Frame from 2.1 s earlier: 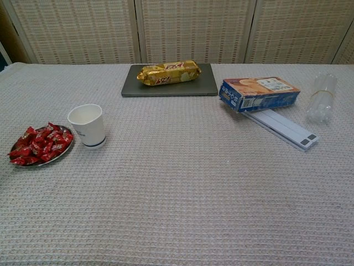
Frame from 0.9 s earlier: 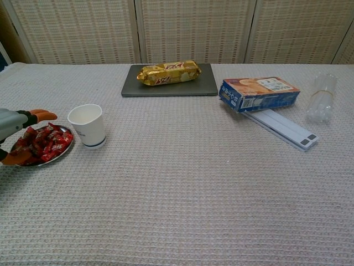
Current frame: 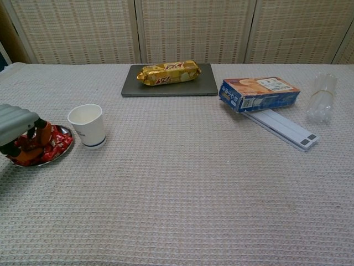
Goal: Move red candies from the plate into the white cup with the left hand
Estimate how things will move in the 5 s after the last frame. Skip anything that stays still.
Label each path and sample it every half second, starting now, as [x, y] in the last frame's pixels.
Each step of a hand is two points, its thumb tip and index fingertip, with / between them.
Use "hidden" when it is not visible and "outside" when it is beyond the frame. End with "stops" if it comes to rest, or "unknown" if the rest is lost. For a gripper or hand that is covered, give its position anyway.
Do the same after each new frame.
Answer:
red wrapped candy: [32, 140] [32, 137] [34, 116] [81, 88] hidden hidden hidden hidden hidden hidden hidden
red wrapped candy: [35, 147] [35, 148] [35, 148] [35, 148] [35, 148] [35, 148] [35, 148] [36, 148] [38, 150] [42, 140] [58, 112]
red wrapped candy: [20, 143] [19, 140] [19, 140] [19, 140] [19, 140] [19, 140] [19, 140] [17, 144] [19, 145] [22, 136] [39, 107]
red wrapped candy: hidden hidden [35, 140] [35, 140] [35, 140] [35, 140] [35, 140] [31, 142] [27, 145] [28, 150] [29, 150]
red wrapped candy: [25, 161] [26, 161] [26, 161] [26, 161] [26, 161] [26, 161] [26, 161] [28, 161] [31, 161] stops
left robot hand: [43, 150]/[45, 145] [44, 142]/[43, 139] [48, 120]/[47, 116] [93, 95]/[94, 92] [89, 110]/[98, 100] [65, 116]/[84, 85] [39, 145]/[58, 113] [32, 153]/[45, 138] [33, 153]/[37, 145] [37, 142]/[37, 137] [53, 114]/[53, 110]

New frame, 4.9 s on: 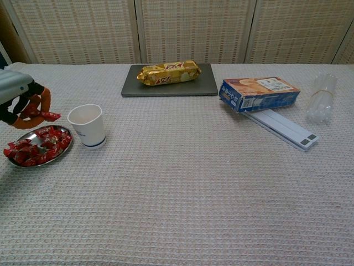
red wrapped candy: [49, 116] [93, 99] [91, 112] [90, 119] [91, 117] hidden hidden hidden hidden hidden hidden
red wrapped candy: [30, 110] [76, 93] [75, 106] [78, 112] [78, 110] hidden hidden hidden hidden hidden hidden
red wrapped candy: [13, 152] [13, 152] [13, 152] [13, 152] [13, 152] [13, 152] [13, 152] [13, 152] [12, 152] [7, 158] [3, 167]
red wrapped candy: [32, 161] [32, 161] [32, 161] [32, 161] [32, 161] [32, 161] [32, 161] [32, 161] [34, 160] [38, 163] [37, 169]
left robot hand: [44, 117]/[44, 113] [88, 101]/[89, 96] [87, 113]/[88, 108] [88, 120]/[90, 115] [88, 118]/[94, 113] [86, 117]/[107, 95] [71, 117]/[94, 89] [22, 153]/[50, 117] [26, 162]/[47, 137] [31, 159]/[44, 147] [30, 154]/[39, 147]

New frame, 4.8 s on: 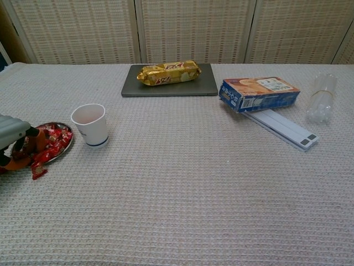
red wrapped candy: [30, 147] [31, 148] [33, 130] [74, 104] [100, 99] [99, 107] [99, 110] [91, 115] [83, 118] stops
left robot hand: [31, 160]/[40, 151] [28, 145]/[38, 142] [28, 119]/[37, 120] [69, 92]/[78, 95] [96, 87]/[104, 90] [95, 95]/[103, 98] [96, 100]/[103, 103] [94, 107]/[107, 98] [82, 107]/[101, 83] [16, 156]/[32, 124] [0, 176]/[14, 151]

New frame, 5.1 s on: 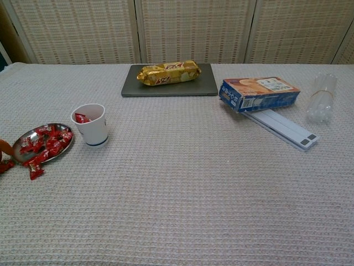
round metal plate: [42, 145] [33, 146] [38, 144] [39, 144] [39, 144] [39, 144] [39, 144] [39, 144] [39, 143] [41, 139] [44, 138]
red wrapped candy: [4, 166] [2, 167] [5, 165] [13, 156] [53, 123] [81, 111] [91, 117] stops
red wrapped candy: [38, 144] [29, 147] [34, 146] [34, 145] [34, 145] [34, 145] [34, 145] [34, 145] [35, 144] [38, 139] [41, 138]
red wrapped candy: [66, 136] [56, 135] [61, 133] [62, 132] [62, 132] [62, 132] [62, 132] [62, 132] [62, 132] [64, 131] [65, 131]
red wrapped candy: [45, 130] [33, 133] [36, 131] [37, 130] [37, 130] [37, 130] [37, 130] [37, 130] [38, 130] [41, 127] [45, 125]
left robot hand: [0, 177]/[13, 155] [0, 173]/[7, 162] [1, 169]/[8, 160] [11, 161]/[15, 152] [52, 127]/[54, 119] [77, 112]/[82, 103] [70, 118]/[81, 103] [42, 145]/[58, 125] [29, 179]/[46, 159] [32, 176]/[49, 156] [31, 173]/[46, 154]

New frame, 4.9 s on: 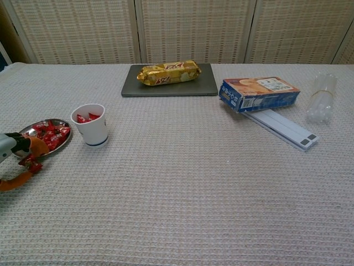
round metal plate: [43, 139] [49, 135] stops
red wrapped candy: [32, 164] [28, 165] [23, 160] [58, 117] [81, 103] [88, 111] [88, 114] stops
red wrapped candy: hidden [44, 149] [41, 149] [40, 149] [40, 149] [40, 149] [40, 149] [40, 149] [35, 148] [31, 146] [28, 145]
red wrapped candy: [40, 137] [44, 139] [44, 140] [44, 140] [44, 140] [44, 140] [44, 140] [44, 140] [43, 142] [41, 145] [39, 146]
red wrapped candy: [55, 142] [59, 143] [59, 143] [59, 142] [59, 142] [59, 142] [59, 142] [59, 142] [57, 142] [55, 147] [53, 159]
red wrapped candy: [64, 130] [70, 132] stops
red wrapped candy: [43, 126] [55, 124] [59, 125] stops
left robot hand: [32, 172]/[48, 152] [27, 177]/[39, 162] [29, 164]/[33, 158] [66, 120]/[67, 115] [88, 106]/[90, 102] [92, 109]/[103, 95] [65, 108]/[79, 86] [47, 129]/[60, 108] [40, 144]/[57, 125] [38, 151]/[53, 136] [40, 150]/[45, 143]

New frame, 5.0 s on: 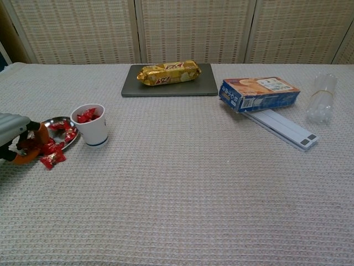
red wrapped candy: [28, 145] [19, 128] [31, 106] [64, 95] [82, 101] [84, 105] stops
red wrapped candy: [39, 146] [34, 130] [47, 111] [81, 102] [92, 113] stops
red wrapped candy: [53, 159] [53, 159] [54, 158] [54, 158] [54, 158] [54, 158] [54, 158] [55, 158] [54, 159] [50, 148] [59, 110]
left robot hand: [40, 150]/[45, 143] [36, 132]/[40, 128] [50, 111]/[54, 108] [80, 102]/[85, 98] [89, 115]/[101, 103] [69, 116]/[84, 98] [46, 147]/[62, 128] [39, 167]/[55, 148] [45, 166]/[56, 153] [47, 153]/[53, 145] [56, 116]/[62, 106]

